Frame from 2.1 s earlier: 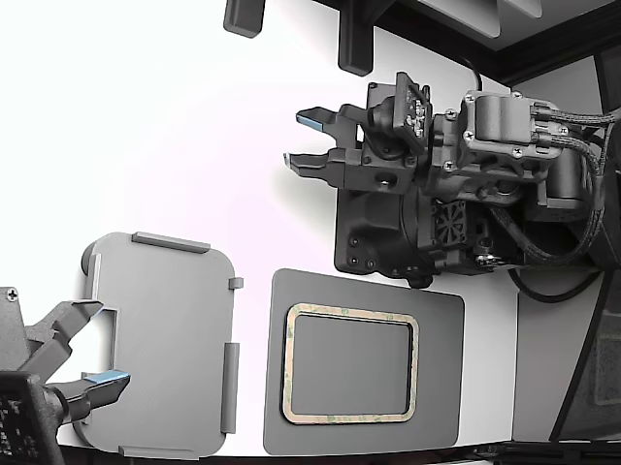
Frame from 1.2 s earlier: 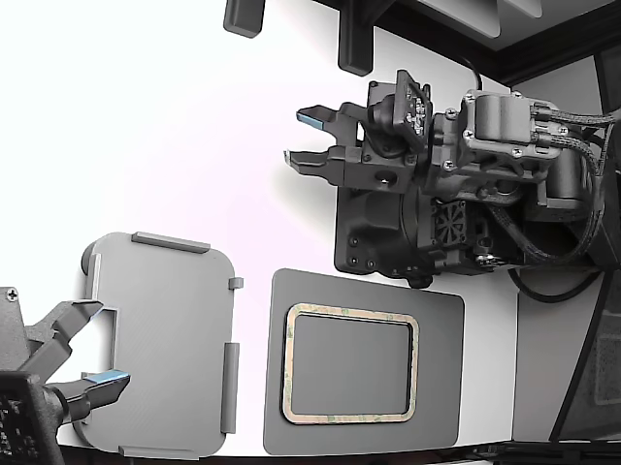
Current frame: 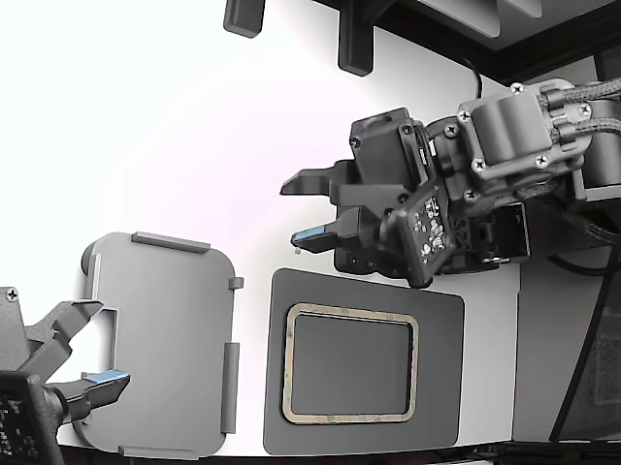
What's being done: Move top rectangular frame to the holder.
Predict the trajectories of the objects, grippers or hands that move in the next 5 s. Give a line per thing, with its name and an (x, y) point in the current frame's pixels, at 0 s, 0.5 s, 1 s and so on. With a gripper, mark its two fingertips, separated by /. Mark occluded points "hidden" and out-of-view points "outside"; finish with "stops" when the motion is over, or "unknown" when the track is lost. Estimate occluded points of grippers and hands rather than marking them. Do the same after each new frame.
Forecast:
tan rectangular frame: (352, 365) (352, 365) (352, 365) (352, 365) (352, 365) (352, 365) (352, 365) (352, 365) (356, 366) (367, 374) (348, 383)
right gripper: (280, 192)/(292, 241) (291, 325)/(317, 348) (294, 375)/(322, 382) (280, 379)/(310, 385) (276, 382)/(305, 386) (273, 381)/(302, 385) (278, 380)/(297, 383) (282, 380)/(292, 382) (286, 380)/(294, 382) (297, 382)/(303, 385) (291, 349)/(296, 357)

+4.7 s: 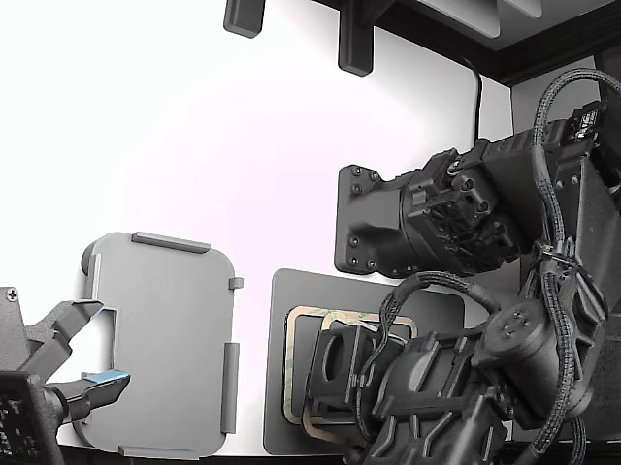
tan rectangular frame: (376, 385) (329, 383) (257, 372) (180, 355) (172, 350) (170, 348) (168, 347) (166, 347) stops
right gripper: (308, 385)/(314, 387) (280, 326)/(285, 336) (227, 278)/(228, 291) (168, 249)/(167, 261) (162, 246)/(161, 257) (161, 245)/(160, 256) (159, 244)/(158, 255) (159, 241)/(158, 259) (160, 238)/(157, 264) (187, 199)/(175, 234) (260, 119)/(236, 161)

